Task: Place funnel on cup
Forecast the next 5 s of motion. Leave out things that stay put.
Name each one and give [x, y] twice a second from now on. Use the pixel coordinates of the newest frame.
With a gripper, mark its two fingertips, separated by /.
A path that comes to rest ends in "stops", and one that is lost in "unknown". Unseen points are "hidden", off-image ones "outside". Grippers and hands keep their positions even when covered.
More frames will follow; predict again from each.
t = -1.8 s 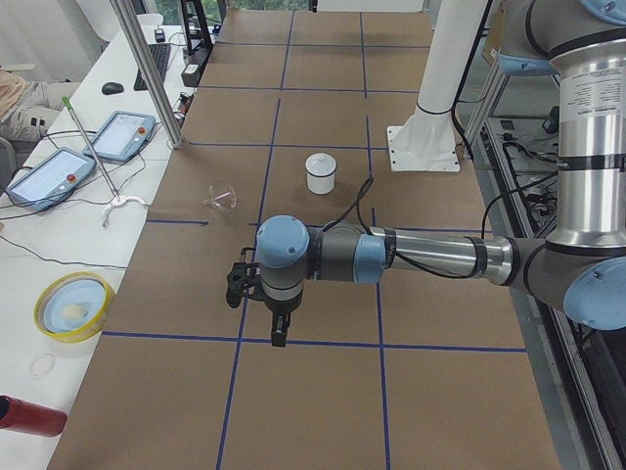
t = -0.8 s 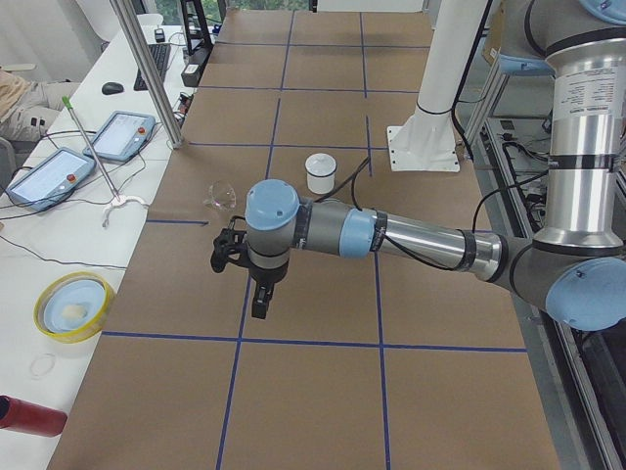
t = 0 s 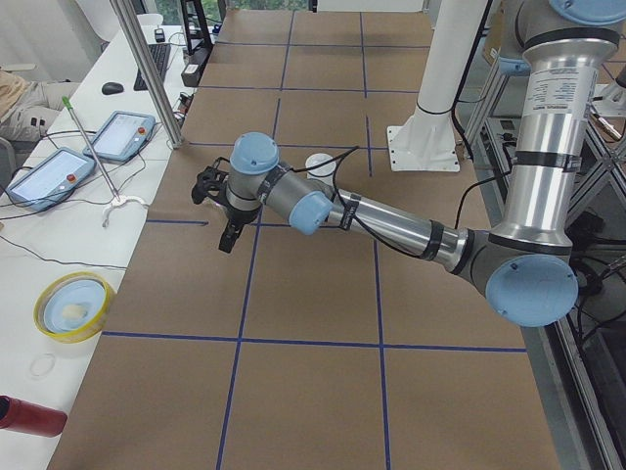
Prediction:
white round cup lid: [321, 164] hidden hidden [321, 164] [321, 164] [321, 164] [322, 164] [325, 167] [329, 170] [335, 190] [340, 204]
robot's left gripper: [228, 249]/[243, 221] [277, 204]/[279, 180] [306, 170]/[302, 150] [316, 164]/[311, 147] [318, 164]/[313, 147] [321, 164]/[317, 149] [322, 164]/[319, 155] [321, 158]/[319, 151] [326, 157]/[326, 150] [336, 190]/[336, 182] [342, 211]/[342, 203]

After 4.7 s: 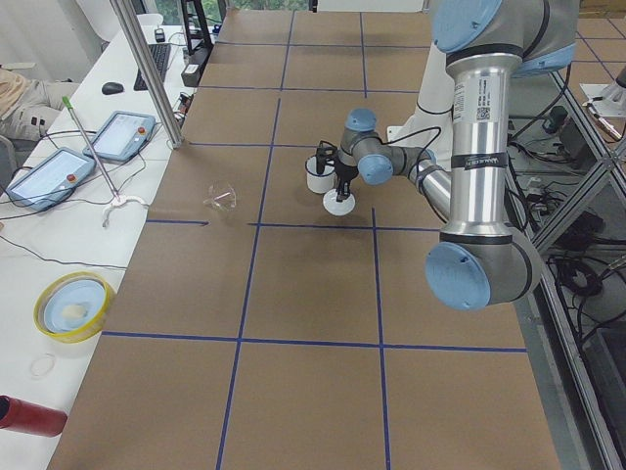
white round cup lid: [338, 202] [340, 206] [342, 211] stops
clear glass funnel: [221, 198] [221, 198] [221, 198] [221, 198] [221, 198] [221, 198] [221, 198] [221, 198] [223, 191] [231, 164] [240, 138]
robot's left gripper: [339, 201]/[339, 194] [343, 212]/[343, 205] [344, 213]/[343, 202] [332, 197]/[330, 176] [296, 176]/[285, 153] [256, 184]/[238, 165] [233, 198]/[214, 180] [223, 197]/[205, 181] [214, 192]/[207, 185] [210, 171]/[210, 170] [227, 127]/[226, 126]

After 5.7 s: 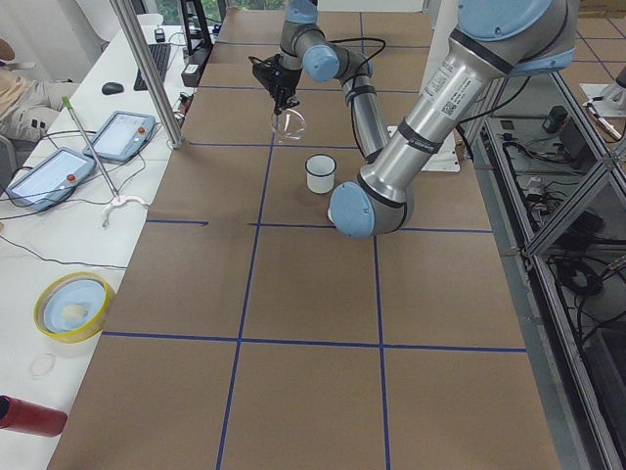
clear glass funnel: [288, 125] [308, 140] [320, 149] [324, 156] [321, 161] stops
robot's left gripper: [279, 116]/[278, 115] [301, 131]/[300, 130] [320, 142]/[319, 141] [320, 149]/[320, 148] [317, 153]/[317, 153] [317, 156]/[316, 153] [310, 160]/[307, 144] [285, 212]/[291, 190] [280, 292]/[291, 263] [299, 345]/[308, 311] [303, 347]/[308, 312]

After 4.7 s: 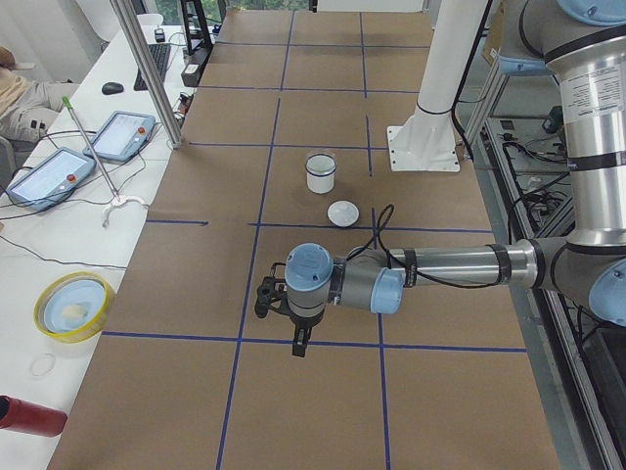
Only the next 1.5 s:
robot's left gripper: [301, 349]/[310, 314] [302, 343]/[306, 308] [296, 339]/[299, 304] [291, 333]/[296, 298]

